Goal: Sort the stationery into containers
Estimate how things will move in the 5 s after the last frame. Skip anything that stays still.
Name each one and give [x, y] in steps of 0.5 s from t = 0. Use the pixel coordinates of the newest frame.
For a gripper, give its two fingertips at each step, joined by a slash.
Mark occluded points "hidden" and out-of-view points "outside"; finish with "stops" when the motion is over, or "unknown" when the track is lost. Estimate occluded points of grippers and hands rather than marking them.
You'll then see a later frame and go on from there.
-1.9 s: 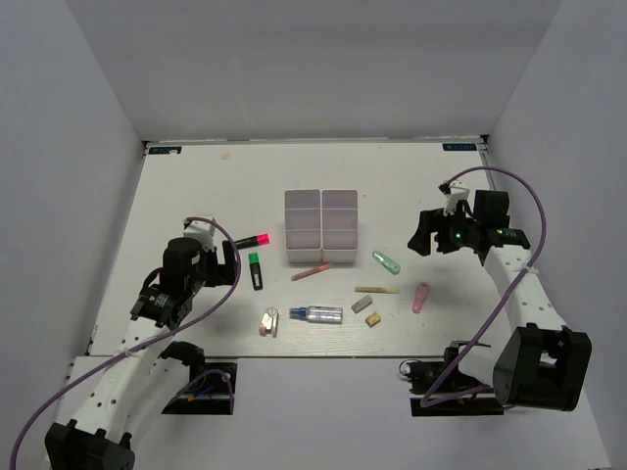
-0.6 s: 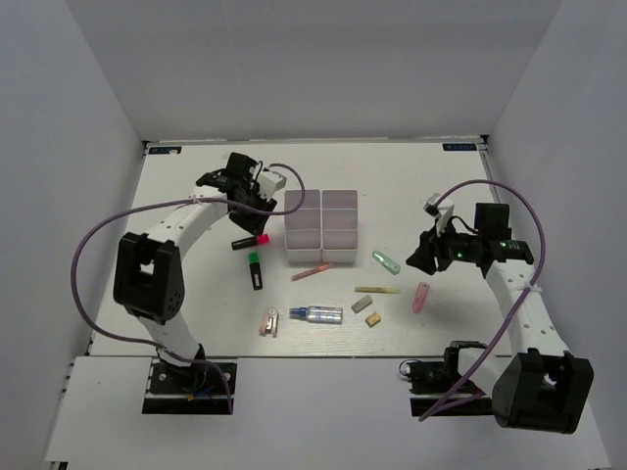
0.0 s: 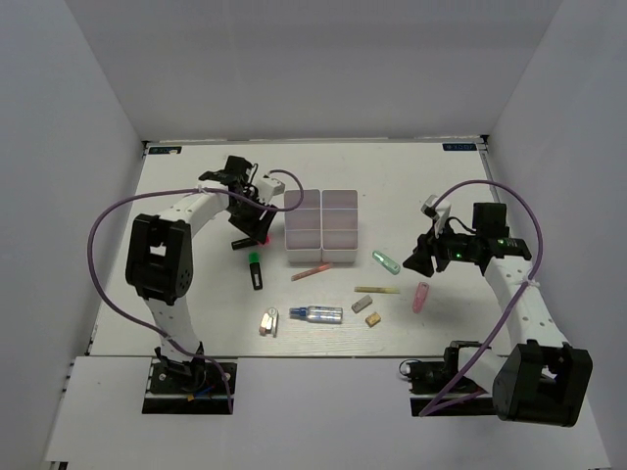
pink-capped black highlighter: [251, 242] [251, 242] [248, 240] [239, 234] [231, 212] [271, 184] [294, 160] [305, 170] [307, 182] [309, 188] [309, 191]
robot's left gripper: [251, 232]/[264, 242] [248, 235]/[260, 244] [245, 238]/[251, 243] [234, 233]/[242, 237] [226, 215]/[234, 216] [267, 182]/[274, 186] [291, 161]/[298, 164] [306, 168]/[311, 170] [308, 184]/[313, 186] [310, 189]/[315, 193] [307, 190]/[313, 195]

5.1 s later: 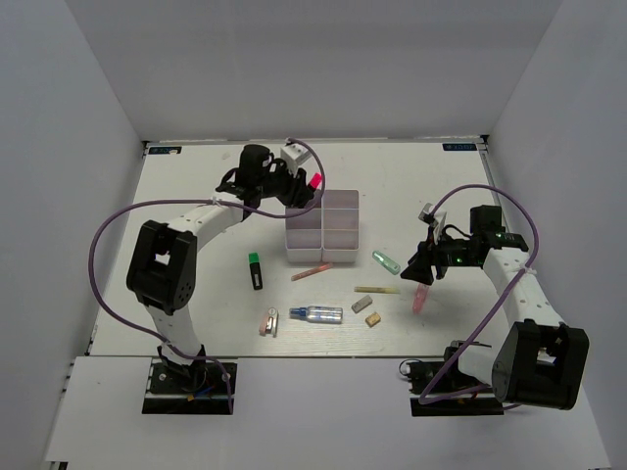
pink-capped black highlighter: [309, 191] [305, 203] stops
green-capped black highlighter: [256, 271] [256, 271] [256, 271] [256, 271] [256, 271] [256, 271] [256, 271] [254, 271] [277, 216] [314, 190] [313, 185]
robot's left gripper: [307, 190]/[313, 195] [303, 198]/[312, 206] [303, 191]/[303, 191] [229, 257]/[257, 253] [236, 272]/[261, 266] [239, 265]/[260, 257] [245, 271]/[262, 265] [248, 270]/[257, 268] [276, 208]/[285, 208] [315, 183]/[321, 187] [317, 178]/[321, 184]
robot's right gripper: [401, 274]/[408, 263] [401, 274]/[408, 262] [404, 270]/[406, 266] [402, 262]/[415, 250] [410, 254]/[413, 252] [413, 253]/[416, 251] [415, 252]/[418, 250] [409, 257]/[425, 245] [406, 260]/[421, 247] stops

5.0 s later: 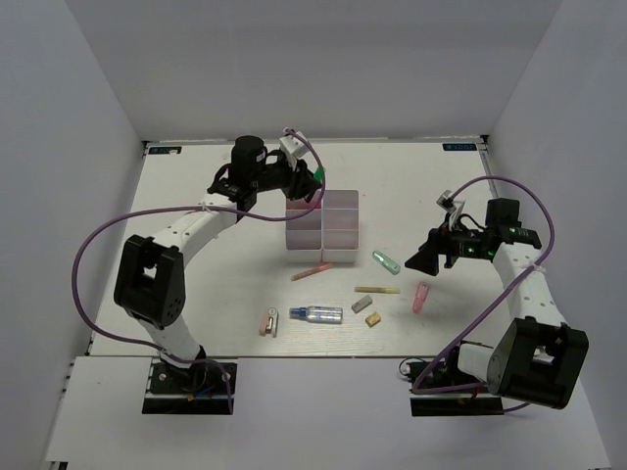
green-capped black highlighter: [313, 185] [310, 188] [306, 196] [305, 204] hidden hidden hidden hidden hidden hidden hidden
translucent green cutter: [386, 261] [386, 261] [386, 261] [386, 261] [386, 261] hidden hidden [395, 259] [369, 209] hidden hidden
robot's left gripper: [317, 178]/[321, 184] [313, 182]/[317, 189] [309, 191]/[314, 199] [307, 180]/[309, 184] [244, 234]/[268, 239] [222, 278]/[249, 279] stops
robot's right gripper: [405, 262]/[419, 249] [406, 263]/[419, 249] [405, 265]/[418, 251] [417, 252]/[417, 252] [398, 273]/[413, 256] [387, 273]/[401, 255] [387, 267]/[393, 259] [397, 268]/[401, 262] [373, 210]/[376, 202] [355, 201]/[354, 193] [345, 200]/[343, 192]

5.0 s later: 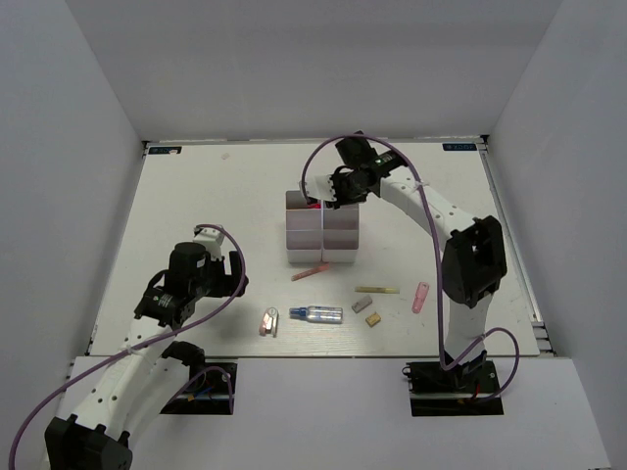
translucent pink cutter: [420, 298] [420, 298] [420, 298] [420, 298] hidden hidden [420, 297] [410, 259] [380, 223] [336, 191] hidden
robot's right gripper: [346, 200]/[344, 192] [346, 208]/[344, 194] [354, 209]/[359, 177] [417, 301]/[406, 283] [422, 319]/[409, 301] [422, 306]/[411, 288] [422, 304]/[418, 298] [410, 266]/[408, 260] [379, 225]/[379, 219] [331, 190]/[332, 184] [331, 191]/[332, 185]

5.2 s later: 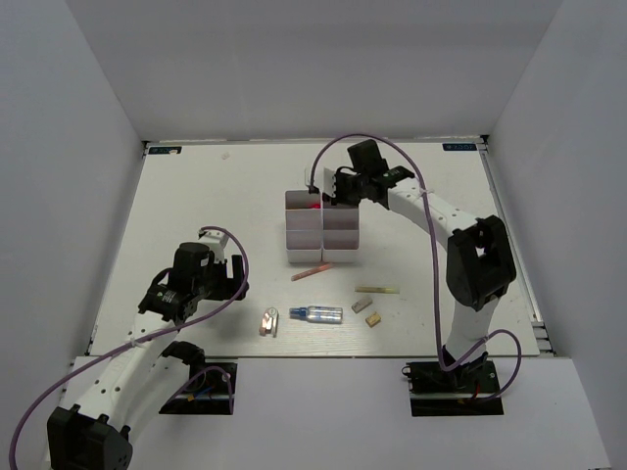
robot's left gripper: [219, 283]/[247, 285] [219, 283]/[247, 285] [257, 289]/[266, 291] [295, 277]/[302, 286] [296, 273]/[302, 282] [300, 269]/[308, 279] [300, 270]/[307, 280] [297, 272]/[304, 281] [300, 276]/[302, 278] [294, 288]/[296, 290] [291, 283]/[292, 285]
robot's right gripper: [333, 199]/[334, 193] [336, 204]/[337, 190] [341, 205]/[351, 182] [371, 252]/[376, 241] [378, 253]/[383, 242] stops

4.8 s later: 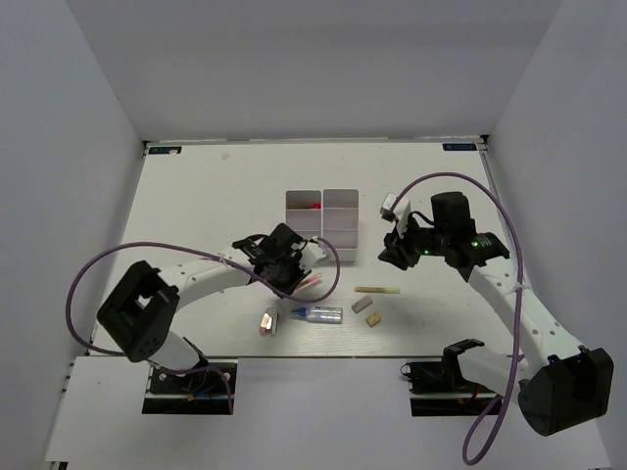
slim orange pen: [304, 283] [305, 263] [299, 226] [299, 213] [301, 212] hidden hidden hidden hidden hidden hidden
robot's left gripper: [290, 290]/[292, 292] [292, 272]/[293, 274] [285, 231]/[287, 233] [281, 219]/[283, 221] [282, 215]/[283, 218] [283, 213]/[283, 216] [284, 209]/[285, 212] [283, 213]/[283, 216] [287, 211]/[286, 214] stops

